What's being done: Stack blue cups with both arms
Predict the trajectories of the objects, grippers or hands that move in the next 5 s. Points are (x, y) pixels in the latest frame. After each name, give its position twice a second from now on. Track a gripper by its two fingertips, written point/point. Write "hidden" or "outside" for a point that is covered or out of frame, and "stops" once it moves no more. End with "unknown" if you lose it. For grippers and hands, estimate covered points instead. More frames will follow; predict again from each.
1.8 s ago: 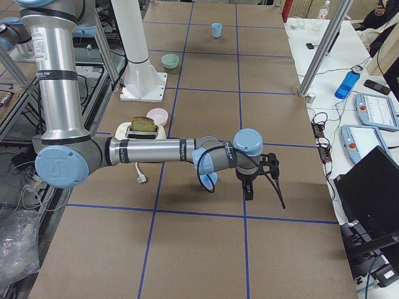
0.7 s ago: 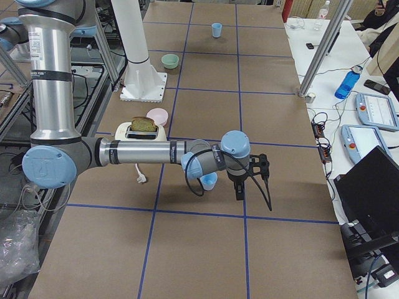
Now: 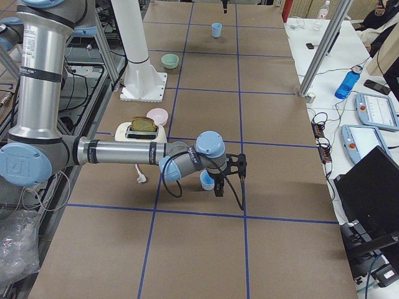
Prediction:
light blue cup: (216, 30) (216, 30) (216, 30) (216, 30) (216, 30) (217, 30) (220, 30) (224, 31) (229, 33) (227, 41) (227, 41)
robot's left gripper: (226, 9)/(225, 13) (222, 15)/(221, 20) (221, 19)/(219, 24) (219, 21)/(218, 26) (219, 23)/(217, 27) (218, 27)/(217, 28) (219, 28)/(219, 28) (226, 26)/(226, 26) (229, 29)/(229, 29) (227, 37)/(227, 37) (226, 38)/(226, 38)
robot's right gripper: (222, 172)/(222, 192) (221, 170)/(221, 191) (222, 170)/(221, 190) (222, 170)/(222, 190) (222, 170)/(222, 190) (222, 170)/(222, 190) (223, 170)/(222, 190) (220, 172)/(220, 192) (217, 174)/(217, 193) (213, 175)/(212, 194) (208, 175)/(208, 193)

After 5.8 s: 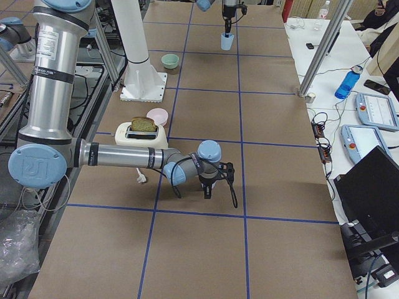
light blue cup: (227, 42) (227, 48) (226, 54) (223, 66) (218, 76) (211, 83) stops
light blue cup: (208, 180) (215, 174) (222, 168) (238, 153) (249, 141) (253, 136) (256, 129) (258, 122) (260, 115) (248, 100) (236, 84)
robot's left gripper: (226, 38)/(226, 38) (226, 39)/(226, 39) (226, 48)/(226, 48) (224, 63)/(224, 63) (217, 73)/(217, 73) (211, 78)/(211, 79) (211, 80)/(211, 80) (211, 77)/(211, 81) (219, 63)/(219, 69) (234, 40)/(233, 45) (240, 24)/(238, 30)
robot's right gripper: (207, 181)/(207, 197) (210, 187)/(210, 188) (220, 176)/(220, 176) (239, 158)/(239, 159) (250, 145)/(250, 145) (253, 142)/(253, 143) (253, 142)/(253, 143) (254, 141)/(254, 142) (259, 120)/(259, 120) (249, 97)/(249, 97) (237, 80)/(237, 81)

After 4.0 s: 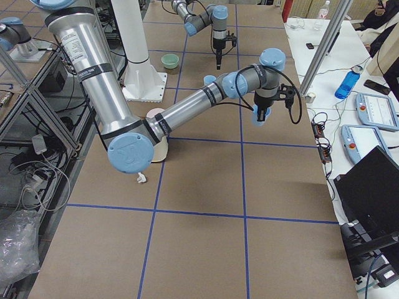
light blue cup: (261, 116) (248, 100) (236, 85) (224, 69) (219, 68) (217, 67) (216, 67) (214, 69) (211, 70) stops
robot's left gripper: (219, 63)/(218, 69) (234, 41)/(232, 46) (240, 25)/(238, 30) (240, 20)/(238, 25) stops
robot's right gripper: (259, 120)/(259, 121) (249, 97)/(249, 98) (237, 81)/(237, 81) (222, 72)/(222, 73) (214, 72)/(214, 72) (215, 70)/(215, 70) (214, 70)/(214, 70) (212, 71)/(212, 71) (209, 73)/(209, 73) (207, 75)/(206, 75) (207, 76)/(206, 76)

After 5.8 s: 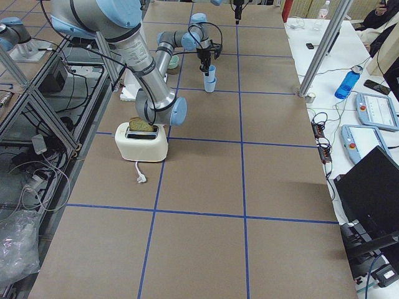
robot's left gripper: (239, 20)/(237, 24) (239, 20)/(237, 24) (239, 20)/(237, 24) (239, 20)/(237, 24) (239, 19)/(237, 23) (237, 14)/(235, 17) (235, 7)/(232, 10) (233, 4)/(230, 7) (233, 3)/(230, 6) outside/(231, 3) outside
robot's right gripper: (207, 76)/(207, 76) (208, 76)/(208, 77) (211, 75)/(210, 78) (218, 68)/(214, 77) (237, 75)/(235, 86) (247, 106)/(250, 120) (248, 140)/(253, 157) (246, 155)/(251, 173) (247, 155)/(251, 174) (244, 157)/(247, 176) (243, 158)/(246, 177)

